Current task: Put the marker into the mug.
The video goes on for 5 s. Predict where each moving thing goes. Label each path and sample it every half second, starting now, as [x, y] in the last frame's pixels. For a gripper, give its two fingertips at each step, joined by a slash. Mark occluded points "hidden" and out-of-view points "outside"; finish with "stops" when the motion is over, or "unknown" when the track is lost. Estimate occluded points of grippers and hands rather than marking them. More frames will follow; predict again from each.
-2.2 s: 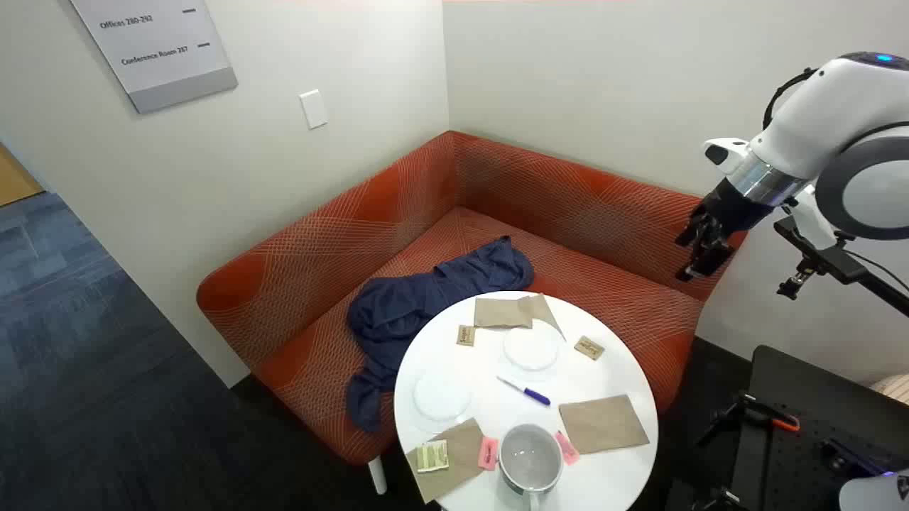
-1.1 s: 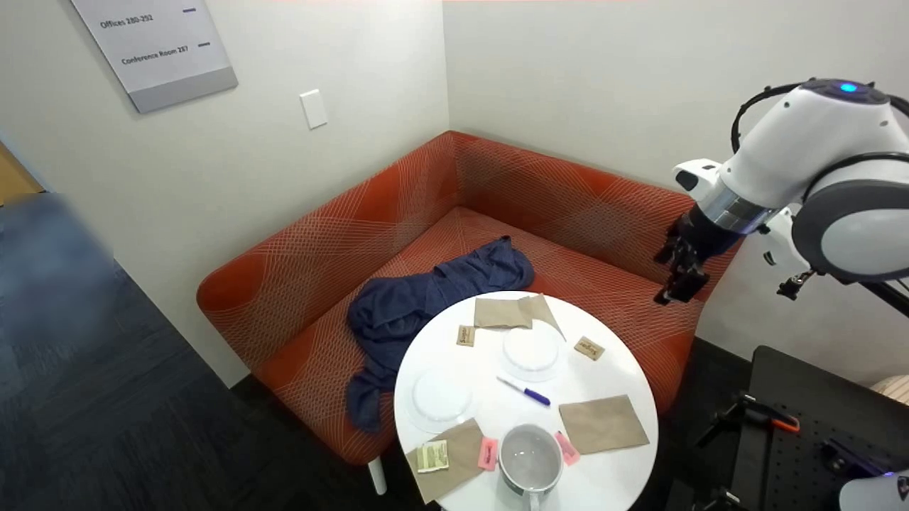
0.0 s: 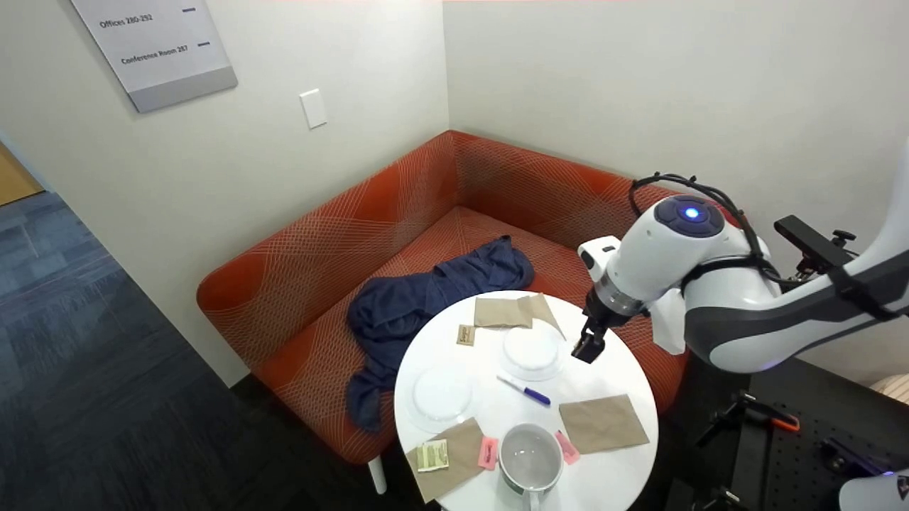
gripper: [585, 316]/[576, 354] [553, 328]/[541, 362] [537, 345]/[525, 378] [533, 358]/[521, 390] [533, 368]/[520, 400] [529, 374]/[516, 402] [521, 383]/[516, 393] [518, 385]/[516, 389] [511, 374]/[510, 378] [514, 372]/[514, 378] [515, 420]/[518, 427]

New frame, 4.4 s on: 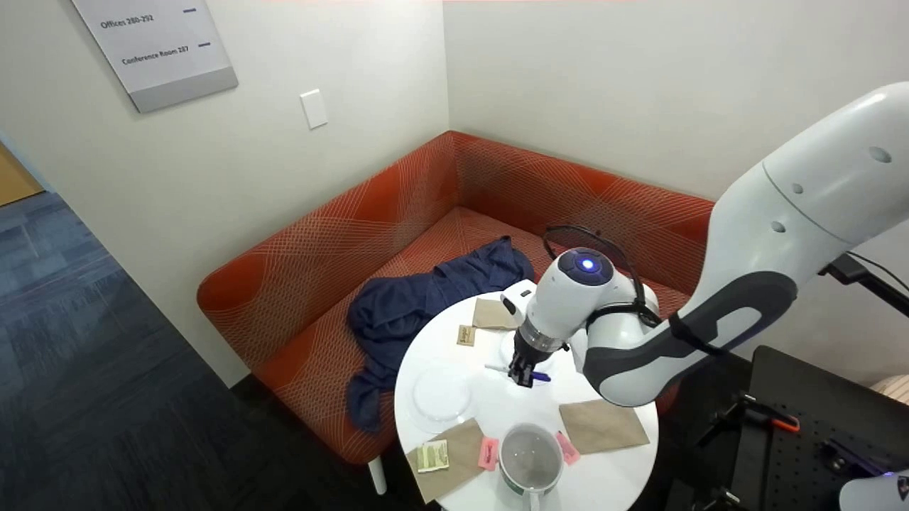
marker with blue cap: [518, 372] [525, 392] [532, 411] [538, 431] [540, 450] [531, 446] [523, 454] [528, 471] stops
gripper: [512, 368]/[512, 373] [517, 410]/[519, 417] [517, 428]/[522, 434] [529, 432]/[534, 438] [534, 449]/[540, 454] [525, 444]/[531, 449] [513, 449]/[518, 454] [499, 443]/[523, 462] [484, 411]/[518, 446] [472, 361]/[491, 403] [507, 309]/[513, 351]

